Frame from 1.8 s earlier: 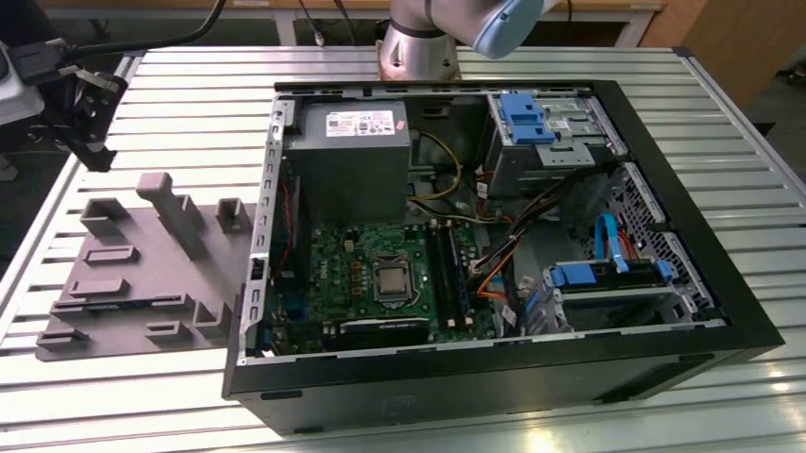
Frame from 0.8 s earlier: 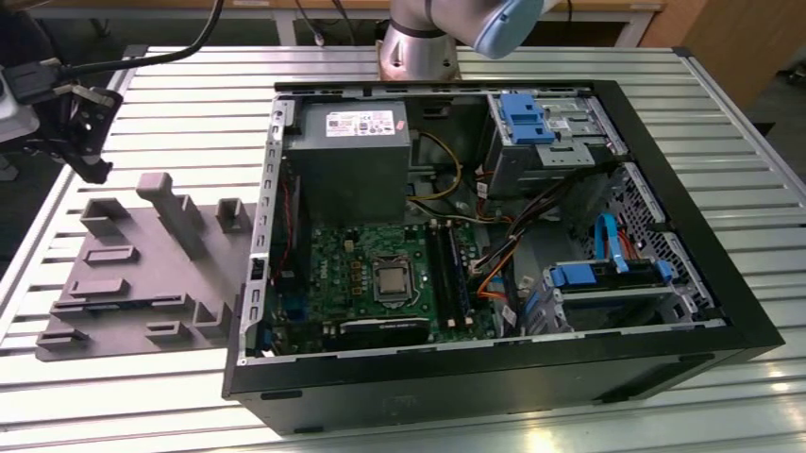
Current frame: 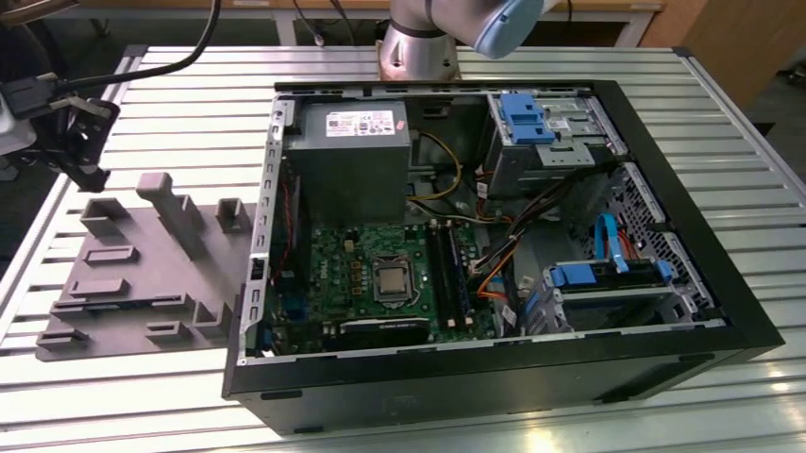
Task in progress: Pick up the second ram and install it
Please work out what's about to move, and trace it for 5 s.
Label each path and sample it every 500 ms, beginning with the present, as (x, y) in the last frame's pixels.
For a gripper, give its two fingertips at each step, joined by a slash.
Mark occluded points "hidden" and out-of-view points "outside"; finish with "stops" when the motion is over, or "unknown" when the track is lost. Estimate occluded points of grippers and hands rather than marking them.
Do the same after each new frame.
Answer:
gripper: (99, 190)/(98, 190) (97, 195)/(96, 195) (95, 198)/(94, 198) (92, 201)/(92, 201) (89, 204)/(89, 204) (84, 208)/(84, 208) (81, 214)/(80, 214) (79, 220)/(78, 220) stops

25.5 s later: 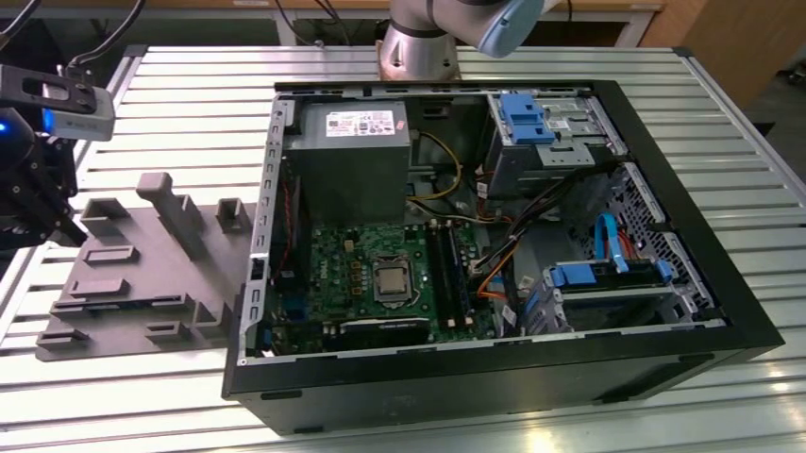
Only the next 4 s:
gripper: (75, 246)/(75, 247) (76, 247)/(75, 248) (77, 251)/(76, 252) (78, 256)/(78, 256) (79, 261)/(79, 261) (80, 267)/(80, 267) (80, 273)/(80, 273) (82, 279)/(82, 279) (84, 283)/(83, 283)

